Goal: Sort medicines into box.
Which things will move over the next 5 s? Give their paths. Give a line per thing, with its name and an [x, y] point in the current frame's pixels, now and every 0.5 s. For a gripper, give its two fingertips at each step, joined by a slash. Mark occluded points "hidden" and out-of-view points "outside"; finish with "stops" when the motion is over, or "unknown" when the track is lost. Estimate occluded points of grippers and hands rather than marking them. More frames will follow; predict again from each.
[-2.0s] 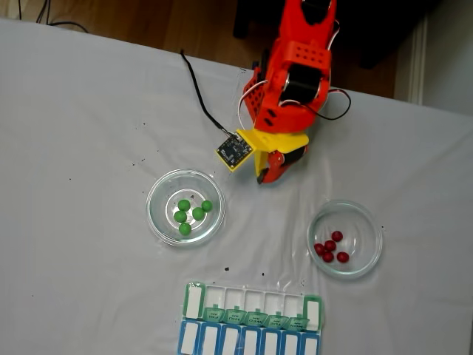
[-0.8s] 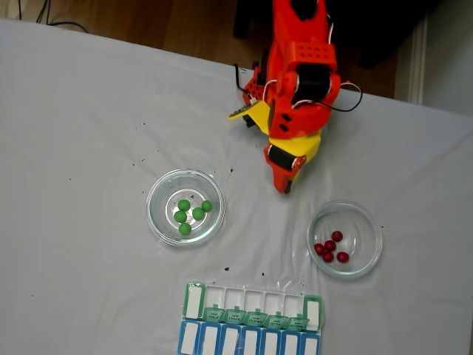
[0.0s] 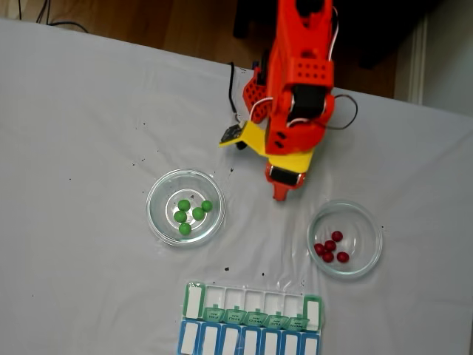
red and yellow gripper: [281, 197]/[279, 200] [277, 205]/[282, 207] [316, 208]/[319, 210] [329, 208]/[332, 211] [333, 218]/[336, 221] [334, 232]/[338, 236] [342, 237]/[346, 240] [343, 242]/[349, 248] [341, 239]/[349, 249] [341, 236]/[349, 247] [341, 234]/[350, 245]

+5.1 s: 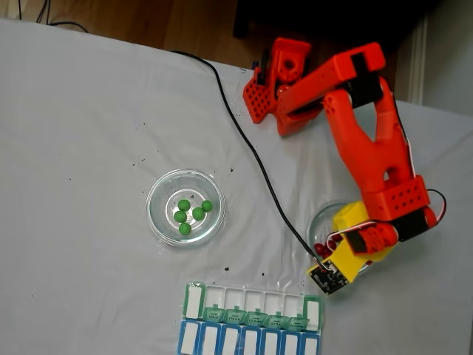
red and yellow gripper: [341, 234]/[350, 244] [338, 234]/[346, 245] [337, 235]/[345, 245] [335, 236]/[343, 246] [334, 236]/[342, 246] [333, 237]/[341, 247] [333, 236]/[340, 246] [335, 237]/[341, 246] stops

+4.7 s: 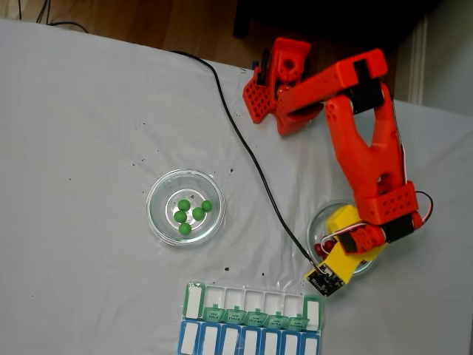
red and yellow gripper: [337, 236]/[344, 245] [337, 235]/[344, 244] [342, 233]/[349, 242] [328, 248]/[333, 258] [309, 272]/[312, 282] [296, 290]/[299, 301] [294, 296]/[297, 306] [293, 297]/[296, 308] [291, 296]/[295, 312] [298, 287]/[302, 301] [315, 270]/[320, 280]

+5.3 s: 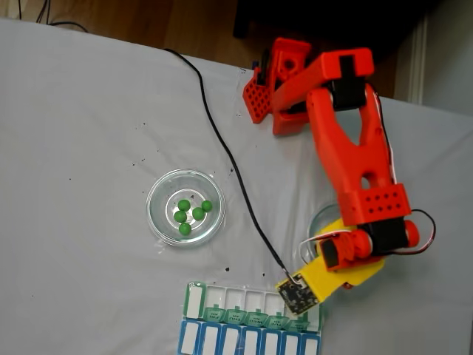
red and yellow gripper: [327, 259]/[333, 267] [336, 246]/[342, 254] [340, 237]/[346, 245] [338, 237]/[344, 245] [338, 239]/[344, 247] [341, 243]/[346, 252] [342, 249]/[347, 258] [342, 254]/[347, 264] [341, 255]/[346, 265] [340, 254]/[345, 263] [339, 251]/[344, 261]

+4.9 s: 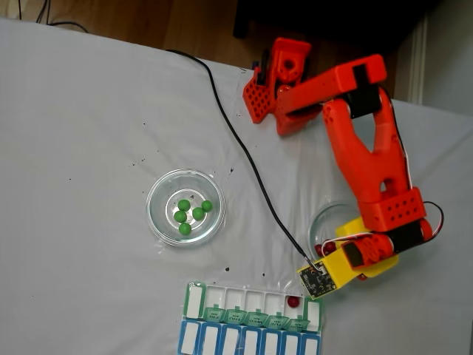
red pill: [320, 250] [320, 250] [320, 250] [320, 250] [320, 244] [321, 233] [323, 224] [332, 224] [340, 221] hidden hidden
red and yellow gripper: [339, 251]/[344, 261] [339, 251]/[344, 261] [338, 250]/[342, 260] [336, 249]/[341, 259] [335, 248]/[340, 258] [335, 247]/[339, 257] [334, 246]/[339, 256] stops

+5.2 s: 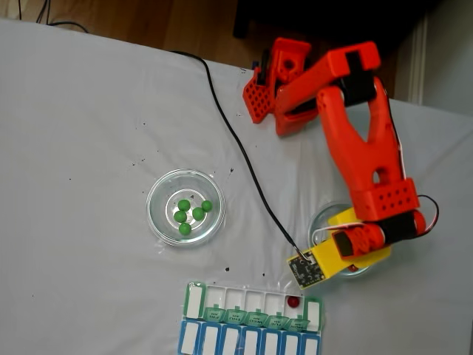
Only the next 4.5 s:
red and yellow gripper: [333, 243]/[337, 253] [316, 257]/[319, 267] [300, 271]/[302, 281] [283, 282]/[284, 292] [268, 288]/[268, 298] [271, 290]/[271, 301] [274, 291]/[275, 302] [274, 291]/[275, 304] [275, 288]/[277, 307] [276, 286]/[279, 309]

